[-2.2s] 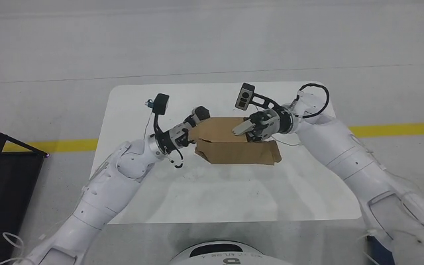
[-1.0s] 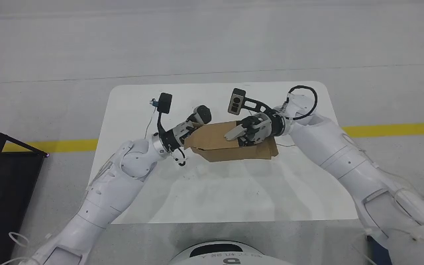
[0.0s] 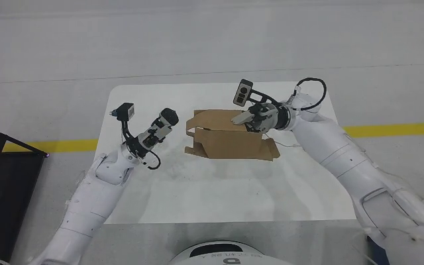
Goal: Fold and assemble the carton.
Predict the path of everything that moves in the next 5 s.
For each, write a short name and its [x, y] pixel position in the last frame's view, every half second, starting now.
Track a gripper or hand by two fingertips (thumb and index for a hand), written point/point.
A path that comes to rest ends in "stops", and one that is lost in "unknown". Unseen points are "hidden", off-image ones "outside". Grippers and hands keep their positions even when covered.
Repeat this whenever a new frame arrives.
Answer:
brown cardboard carton: [231, 135] [232, 133] [231, 135] [233, 137] [233, 142] [231, 140] [231, 139] [233, 135] [229, 130] [231, 125] [232, 122]
robot's left gripper: [175, 112]/[170, 129] [196, 122]/[190, 145] [197, 115]/[193, 141] [203, 114]/[204, 139] [206, 113]/[208, 137] [188, 109]/[190, 131] [191, 103]/[194, 124] [197, 104]/[199, 128] [192, 101]/[195, 124] [181, 108]/[183, 133] [189, 107]/[188, 137]
robot's right gripper: [231, 122]/[231, 123] [235, 121]/[235, 122] [232, 122]/[231, 123] [230, 129]/[230, 129] [228, 133]/[228, 133] [230, 129]/[230, 129] [230, 128]/[230, 128] [231, 121]/[231, 121] [228, 116]/[228, 116] [234, 107]/[234, 108] [230, 109]/[230, 110]

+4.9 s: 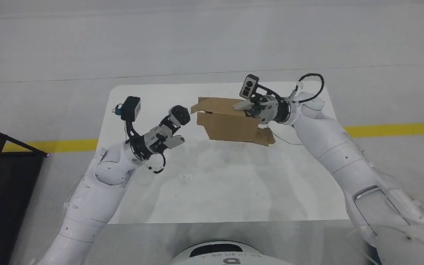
brown cardboard carton: [233, 121] [232, 124] [232, 126] [232, 129] [233, 130] [233, 132] [233, 132] [233, 131] [232, 131] [230, 135] [230, 138]
robot's left gripper: [187, 110]/[183, 141] [202, 103]/[208, 127] [199, 102]/[206, 124] [188, 95]/[195, 114] [183, 107]/[190, 128] [204, 111]/[213, 129] [209, 112]/[217, 133] [185, 105]/[194, 129] [191, 105]/[202, 128] [183, 95]/[193, 116] [182, 97]/[192, 122]
robot's right gripper: [231, 108]/[231, 108] [230, 112]/[230, 113] [230, 116]/[229, 117] [230, 118]/[230, 119] [232, 119]/[232, 119] [230, 122]/[230, 122] [230, 121]/[230, 121] [230, 120]/[230, 121] [230, 121]/[230, 121] [226, 125]/[226, 125] [225, 130]/[225, 130]

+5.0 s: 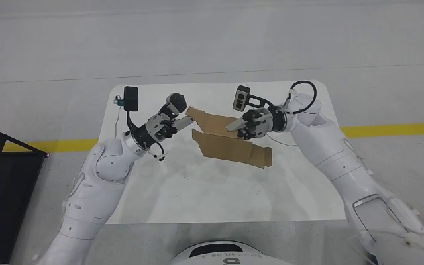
brown cardboard carton: [230, 138] [231, 135] [232, 136] [234, 135] [235, 134] [236, 133] [235, 131] [237, 128] [241, 129] [242, 134] [240, 139]
robot's left gripper: [182, 97]/[192, 122] [177, 108]/[183, 139] [199, 113]/[206, 136] [201, 112]/[208, 132] [187, 107]/[193, 118] [205, 102]/[210, 110] [206, 109]/[213, 120] [190, 104]/[200, 121] [186, 118]/[174, 99] [192, 140]/[173, 99] [207, 130]/[195, 103]
robot's right gripper: [225, 130]/[225, 130] [229, 124]/[228, 125] [228, 125]/[228, 125] [229, 125]/[229, 125] [232, 123]/[232, 123] [234, 124]/[233, 124] [232, 119]/[232, 120] [238, 114]/[238, 114] [236, 115]/[235, 115] [238, 122]/[238, 122] [234, 132]/[234, 132]

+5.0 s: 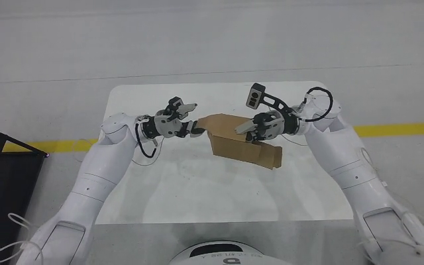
robot's left gripper: [207, 130]/[195, 103] [207, 129]/[199, 111] [212, 133]/[206, 115] [211, 133]/[206, 118] [213, 138]/[209, 124] [215, 142]/[212, 128] [215, 138]/[211, 124] [214, 132]/[210, 119] [216, 133]/[211, 120] [218, 139]/[214, 125] [218, 135]/[213, 124]

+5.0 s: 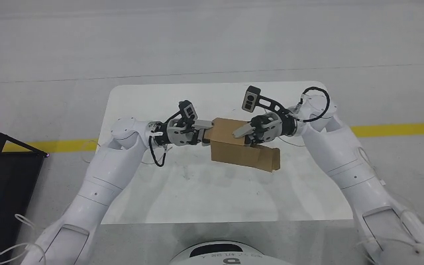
brown cardboard carton: [240, 143] [242, 144] [242, 144] [240, 144] [240, 145] [238, 145] [239, 145] [243, 145] [246, 144] [248, 139] [251, 135]
robot's left gripper: [218, 135]/[213, 124] [219, 136]/[215, 125] [211, 134]/[205, 122] [192, 127]/[184, 114] [205, 131]/[201, 121] [209, 131]/[205, 124] [212, 132]/[210, 126] [215, 137]/[212, 131] [217, 137]/[216, 133] [219, 139]/[217, 134] [217, 131]/[216, 128]
robot's right gripper: [232, 136]/[231, 136] [231, 137]/[231, 137] [232, 136]/[232, 136] [231, 136]/[231, 136] [231, 137]/[231, 138] [230, 138]/[230, 138] [231, 138]/[231, 138] [231, 138]/[231, 138] [232, 138]/[232, 138] [233, 136]/[233, 137] [235, 125]/[235, 126]

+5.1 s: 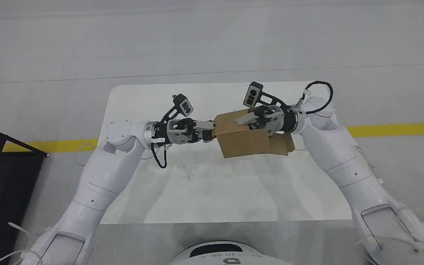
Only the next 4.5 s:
brown cardboard carton: [251, 134] [251, 132] [249, 131] [246, 129] [245, 130] [244, 130] [244, 131] [243, 131] [241, 131] [239, 131]
robot's left gripper: [218, 129]/[216, 126] [220, 129]/[219, 126] [225, 133]/[224, 130] [218, 131]/[217, 127] [210, 113]/[210, 113] [216, 119]/[212, 112] [214, 117]/[210, 110] [212, 129]/[206, 118] [215, 118]/[209, 109] [217, 124]/[213, 116]

